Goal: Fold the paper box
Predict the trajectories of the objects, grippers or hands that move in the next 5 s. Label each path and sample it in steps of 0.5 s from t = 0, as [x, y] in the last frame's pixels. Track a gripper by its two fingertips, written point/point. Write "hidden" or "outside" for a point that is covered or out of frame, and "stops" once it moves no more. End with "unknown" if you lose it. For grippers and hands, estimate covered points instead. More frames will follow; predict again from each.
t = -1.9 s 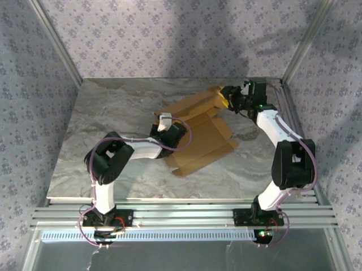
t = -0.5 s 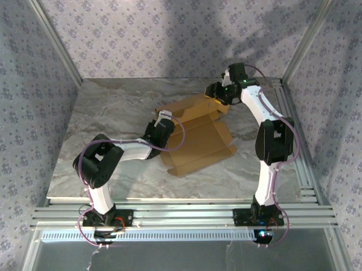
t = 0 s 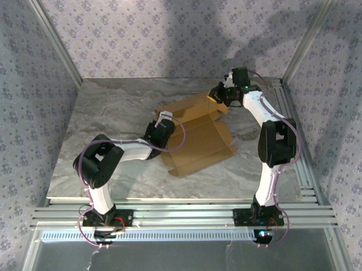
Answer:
brown cardboard box: [196, 134] [193, 135] [178, 130] [179, 128] stops
robot's left gripper: [157, 122]/[157, 122] [155, 121]/[155, 121] [139, 111]/[139, 111] [140, 113]/[140, 112] [141, 115]/[142, 115] [142, 115]/[142, 115] [141, 116]/[141, 116] [139, 115]/[139, 115] [138, 115]/[138, 114] [141, 114]/[142, 114] [141, 110]/[142, 110]
robot's right gripper: [208, 97]/[208, 97] [213, 95]/[219, 103] [237, 113]/[239, 118] [220, 115]/[220, 120] [215, 108]/[215, 114] [208, 105]/[209, 112] [202, 106]/[204, 110] [200, 110]/[202, 112] [200, 113]/[202, 114] [212, 103]/[221, 107] [219, 100]/[232, 95]

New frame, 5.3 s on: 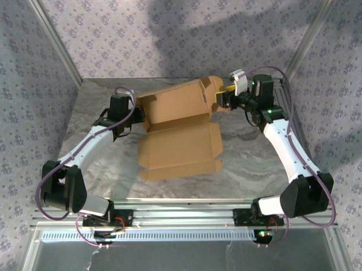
robot's left gripper: [142, 111]/[142, 111] [142, 112]/[143, 112] [143, 113]/[143, 113] [144, 113]/[145, 113] [143, 113]/[144, 113] [143, 110]/[143, 110] [144, 106]/[144, 106] [144, 106]/[144, 106] [145, 106]/[145, 106] [148, 107]/[149, 107] [150, 108]/[151, 108]
robot's right gripper: [217, 94]/[226, 90] [217, 95]/[217, 95] [209, 103]/[209, 103] [209, 103]/[209, 103] [193, 105]/[209, 98] [228, 95]/[238, 89] [226, 95]/[229, 93] [214, 103]/[216, 101] [204, 107]/[210, 104] [200, 107]/[209, 101] [201, 104]/[208, 100]

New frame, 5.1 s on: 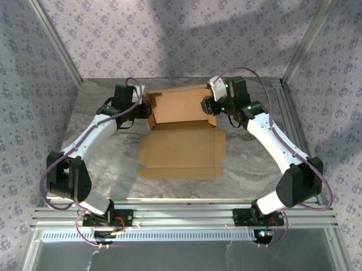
robot's left gripper: [150, 109]/[151, 109] [149, 113]/[150, 113] [148, 114]/[149, 114] [147, 115]/[148, 115] [146, 114]/[147, 114] [140, 109]/[141, 109] [142, 108]/[142, 108] stops
robot's right gripper: [202, 103]/[209, 100] [204, 102]/[208, 100] [203, 103]/[208, 101] [204, 104]/[214, 99] [213, 107]/[223, 103] [236, 93]/[241, 94] [217, 96]/[220, 96] [212, 100]/[214, 100] [211, 101]/[213, 100] [208, 102]/[212, 101] [204, 104]/[211, 102]

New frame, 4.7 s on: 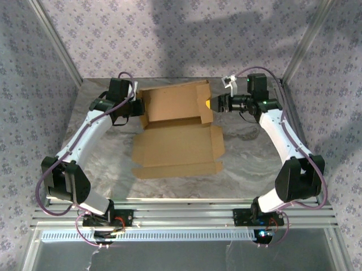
brown cardboard box: [176, 130] [180, 130] [183, 129] [184, 129] [185, 128] [186, 128] [187, 128] [187, 129] [186, 130] [183, 132] [183, 138]
robot's left gripper: [143, 108]/[143, 108] [144, 108]/[145, 108] [145, 109]/[145, 109] [145, 109]/[146, 109] [146, 109]/[147, 109] [146, 109]/[147, 109] [146, 108]/[147, 108] [147, 108]/[147, 108] [144, 108]/[144, 108] [144, 110]/[144, 110] [146, 115]/[147, 115]
robot's right gripper: [206, 103]/[211, 102] [205, 103]/[211, 100] [209, 99]/[211, 98] [208, 99]/[212, 98] [207, 99]/[211, 97] [211, 97]/[211, 97] [213, 95]/[214, 95] [213, 96]/[213, 96] [212, 98]/[212, 98] [212, 101]/[212, 101] [209, 109]/[209, 109]

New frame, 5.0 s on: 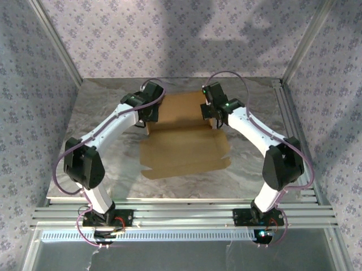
brown cardboard box: [183, 137] [182, 142] [182, 140] [183, 134] [187, 126] [192, 119] [192, 119] [192, 119] [192, 117] [190, 105] [197, 103]
robot's left gripper: [146, 115]/[146, 115] [148, 123]/[149, 123] [150, 129]/[153, 130] [151, 119]/[160, 121] [129, 95]/[138, 94] [146, 120]/[153, 120] [157, 129]/[164, 130] [163, 145]/[169, 147] [145, 141]/[152, 142] [141, 141]/[148, 142] [145, 143]/[151, 143]
robot's right gripper: [210, 108]/[210, 108] [209, 119]/[209, 119] [210, 125]/[210, 125] [213, 126]/[213, 126] [223, 133]/[223, 133] [214, 127]/[219, 134] [220, 96]/[233, 99] [210, 114]/[222, 112] [212, 116]/[218, 115] [218, 122]/[218, 122] [217, 136]/[217, 136]

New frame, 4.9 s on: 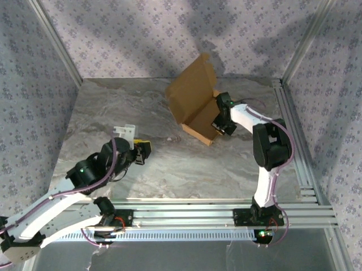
brown cardboard box: [197, 102] [197, 106] [197, 107] [197, 107] [197, 107] [196, 107] [196, 117] [192, 121] [189, 125] [187, 127] [187, 128]
robot's left gripper: [143, 142]/[149, 143] [149, 143]/[157, 144] [163, 144]/[170, 143] [175, 139]/[182, 135] [179, 141]/[185, 137] [182, 141]/[182, 141] [168, 142]/[168, 142] [155, 150]/[155, 150] stops
robot's right gripper: [220, 132]/[220, 132] [208, 140]/[210, 143] [218, 116]/[225, 124] [231, 114]/[241, 119] [227, 116]/[236, 120] [226, 116]/[235, 120] [223, 127]/[233, 128] [214, 142]/[224, 141] [211, 149]/[218, 148] [213, 145]/[215, 145] [212, 146]/[216, 145]

